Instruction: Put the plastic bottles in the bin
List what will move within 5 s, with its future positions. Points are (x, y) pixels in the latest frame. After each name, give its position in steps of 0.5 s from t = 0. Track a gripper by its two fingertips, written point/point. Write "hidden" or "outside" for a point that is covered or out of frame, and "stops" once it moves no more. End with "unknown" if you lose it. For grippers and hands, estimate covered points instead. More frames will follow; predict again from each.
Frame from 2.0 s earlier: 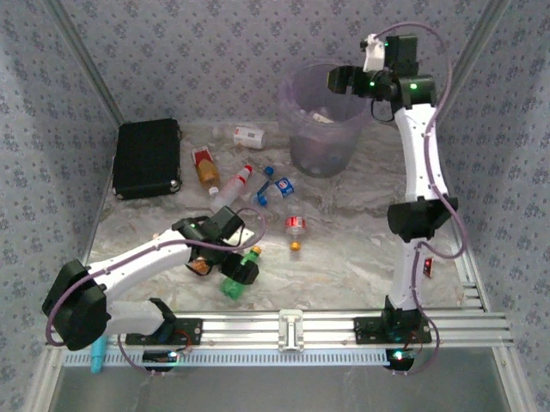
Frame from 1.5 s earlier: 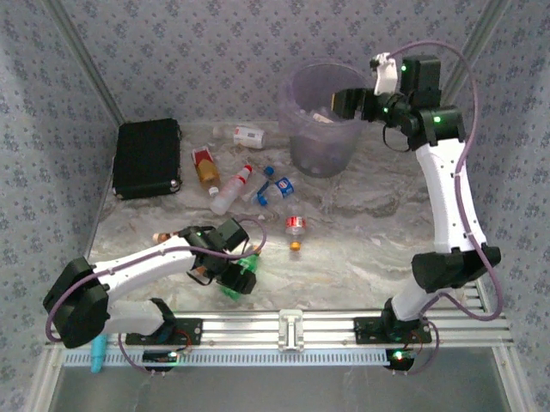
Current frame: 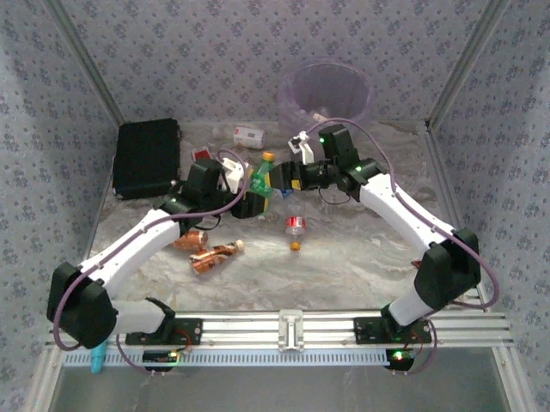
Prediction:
green plastic bottle: (262, 184) (271, 182) (282, 163) (315, 101) (330, 96) (336, 103) stops
robot's left gripper: (254, 198)/(266, 202) (265, 195)/(275, 199) (258, 189)/(278, 196) (234, 200)/(257, 206) (223, 205)/(246, 209) (223, 207)/(246, 211) (222, 207)/(248, 211) (237, 215)/(264, 218) (269, 219)/(296, 221) (279, 223)/(303, 225) (283, 225)/(300, 227)
robot's right gripper: (266, 181)/(281, 182) (261, 174)/(272, 175) (266, 161)/(278, 160) (304, 85)/(321, 82) (328, 89)/(344, 90) (324, 100)/(341, 99) (320, 98)/(346, 96) (327, 79)/(359, 75) (337, 139)/(370, 138) (356, 161)/(388, 166) (352, 168)/(382, 173)

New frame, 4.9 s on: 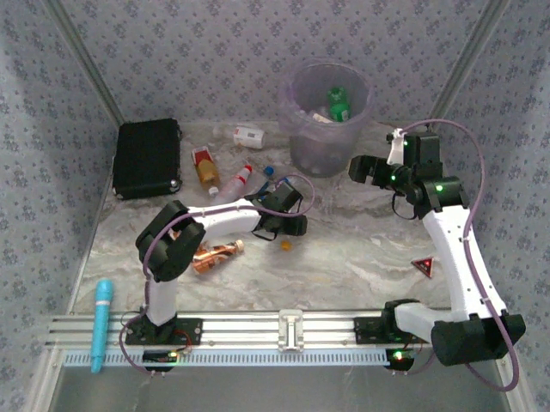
clear bottle with yellow cap: (293, 223) (283, 215) (272, 208) (262, 200) (286, 159) (309, 119) (323, 97) (323, 104) (322, 112) stops
robot's left gripper: (283, 226)/(301, 228) (266, 206)/(279, 209) (259, 204)/(268, 209) (257, 199)/(267, 204) (238, 200)/(260, 209) (204, 224)/(232, 229) (204, 242)/(233, 251) (202, 251)/(231, 259) (204, 255)/(232, 263) (200, 265)/(228, 271) (204, 270)/(224, 274)
robot's right gripper: (355, 166)/(386, 172) (311, 176)/(332, 178) (258, 186)/(274, 186) (253, 185)/(263, 186) (265, 148)/(278, 146) (310, 82)/(329, 78) (317, 83)/(335, 83) (308, 107)/(327, 107) (309, 103)/(335, 104) (327, 81)/(357, 79) (331, 130)/(361, 127)

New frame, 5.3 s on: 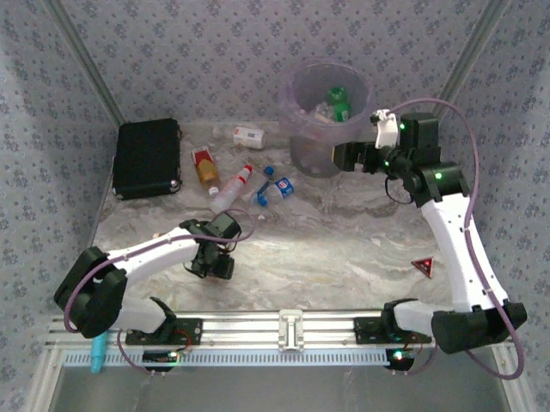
clear bottle with yellow cap: (323, 115) (323, 115) (323, 115) (323, 115) (323, 115) hidden hidden (323, 115) (322, 122) (320, 133) (321, 134)
brown coffee bottle: (222, 252) (241, 221) (268, 186) (280, 182) (287, 173) (301, 148) (321, 123) (342, 100) (349, 96) (343, 106) (342, 107)
robot's left gripper: (207, 271)/(225, 274) (232, 236)/(248, 238) (266, 204)/(277, 207) (277, 204)/(286, 206) (276, 203)/(286, 206) (251, 206)/(272, 209) (224, 225)/(246, 224) (214, 236)/(237, 232) (211, 240)/(233, 235) (205, 242)/(232, 235) (188, 247)/(215, 234)
robot's right gripper: (336, 151)/(365, 150) (306, 183)/(327, 181) (274, 186)/(288, 187) (270, 180)/(282, 182) (272, 179)/(280, 180) (287, 147)/(299, 145) (322, 97)/(338, 94) (338, 82)/(353, 81) (343, 95)/(357, 95) (330, 101)/(356, 100) (333, 83)/(364, 81)

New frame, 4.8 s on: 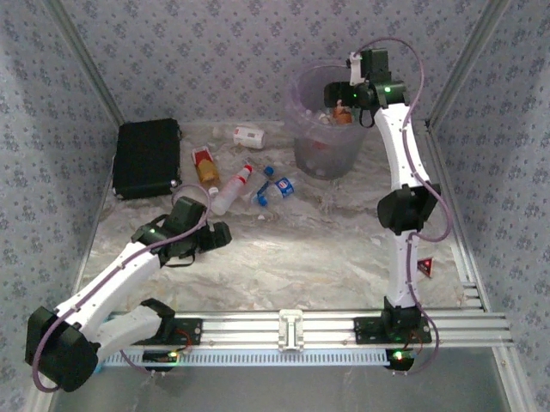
brown coffee bottle: hidden (183, 240) (183, 240) (182, 240) (175, 224) (193, 197) (245, 179) (254, 175) (260, 167) (294, 122) (329, 74)
robot's left gripper: (197, 245)/(225, 236) (184, 251)/(206, 228) (188, 257)/(200, 231) (191, 256)/(197, 237) (182, 242)/(189, 227) (204, 209)/(215, 200) (248, 197)/(256, 197) (259, 194)/(266, 196) (253, 191)/(269, 194) (239, 203)/(259, 205) (227, 221)/(248, 221)
robot's right gripper: (330, 96)/(359, 95) (327, 88)/(360, 83) (322, 130)/(353, 125) (323, 146)/(352, 142) (314, 151)/(341, 146) (281, 164)/(302, 156) (244, 177)/(261, 174) (243, 173)/(251, 173) (246, 165)/(253, 165) (282, 114)/(293, 111) (321, 61)/(334, 61)

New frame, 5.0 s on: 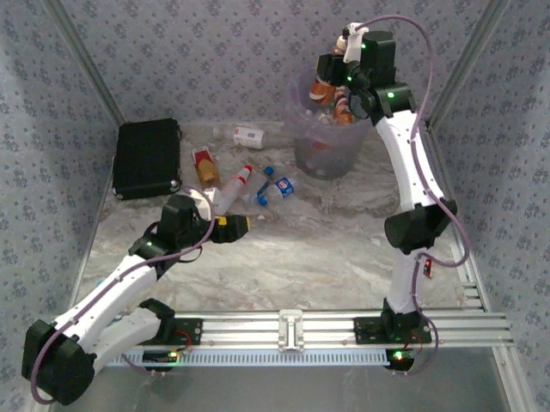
brown coffee bottle: (329, 74) (318, 88) (316, 97) (314, 102) stops
clear bottle with red cap: (230, 191) (230, 191) (230, 191) (230, 191) (230, 191) (230, 191) (230, 191) (230, 188) (227, 173) (230, 162) (250, 167)
robot's left gripper: (227, 221)/(248, 221) (220, 225)/(241, 225) (219, 228)/(241, 228) (217, 230)/(240, 228) (200, 217)/(227, 214) (206, 195)/(230, 199) (213, 196)/(234, 201) (215, 202)/(233, 207) (217, 202)/(230, 204) (221, 187)/(233, 188) (243, 193)/(253, 195)
robot's right gripper: (321, 61)/(334, 61) (312, 80)/(323, 81) (297, 96)/(318, 98) (300, 89)/(328, 91) (319, 82)/(352, 80) (330, 147)/(362, 145) (347, 171)/(379, 173) (353, 178)/(384, 182) (351, 179)/(381, 182) (298, 167)/(321, 165) (259, 155)/(280, 154)

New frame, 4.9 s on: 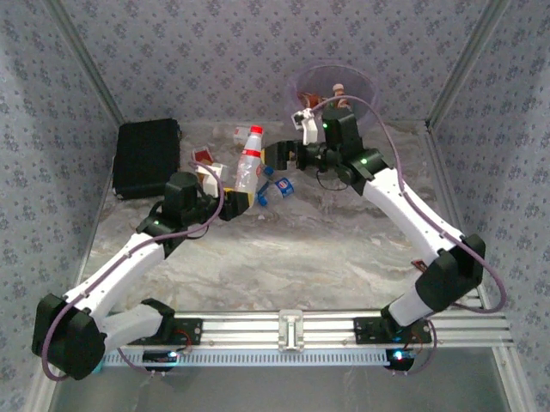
brown coffee bottle: (342, 106) (342, 106) (342, 106) (342, 106) (342, 106) (346, 110) (350, 114) stops
clear bottle with red cap: (248, 167) (257, 167) (261, 158) (310, 110) (346, 79) (341, 94) (336, 104) stops
robot's left gripper: (241, 194)/(251, 196) (250, 192)/(259, 195) (246, 190)/(263, 194) (228, 196)/(251, 197) (216, 206)/(240, 203) (212, 210)/(236, 206) (214, 214)/(238, 209) (206, 204)/(231, 198) (188, 198)/(215, 187) (192, 183)/(217, 171) (198, 184)/(216, 176)
robot's right gripper: (263, 155)/(284, 154) (251, 162)/(266, 162) (254, 156)/(265, 156) (301, 96)/(314, 94) (344, 70)/(358, 70) (335, 102)/(349, 102) (326, 115)/(345, 114) (330, 100)/(360, 97) (353, 124)/(385, 122) (354, 166)/(385, 167) (358, 173)/(388, 175)

